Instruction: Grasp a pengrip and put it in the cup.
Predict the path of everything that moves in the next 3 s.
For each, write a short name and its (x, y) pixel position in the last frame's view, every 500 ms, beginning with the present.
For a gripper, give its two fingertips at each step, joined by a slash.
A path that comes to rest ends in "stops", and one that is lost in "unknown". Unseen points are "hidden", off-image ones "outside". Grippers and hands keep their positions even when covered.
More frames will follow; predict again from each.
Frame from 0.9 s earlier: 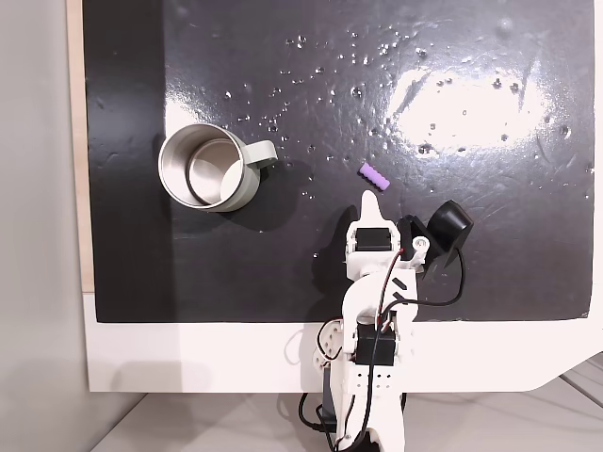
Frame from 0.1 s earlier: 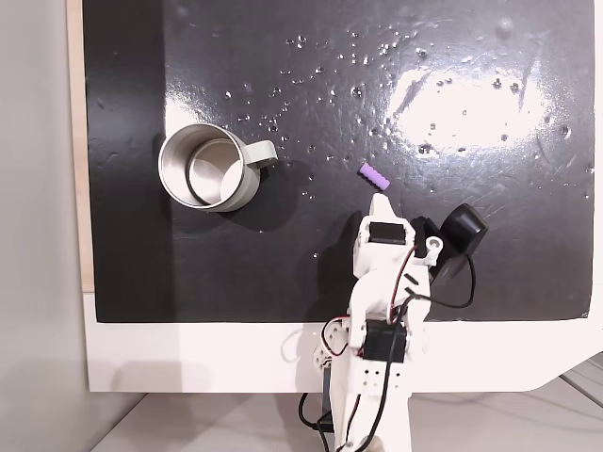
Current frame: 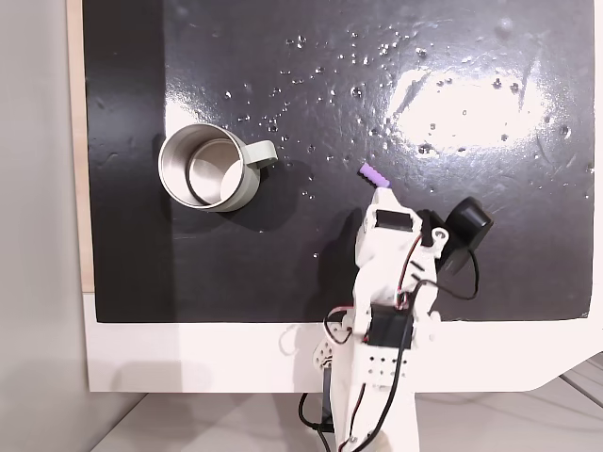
gripper: (385, 189)/(385, 189) (382, 168)/(398, 143) (373, 188)/(390, 164) (368, 189)/(379, 173) (366, 185)/(367, 184) (311, 170)/(311, 169) (211, 173)/(210, 172)

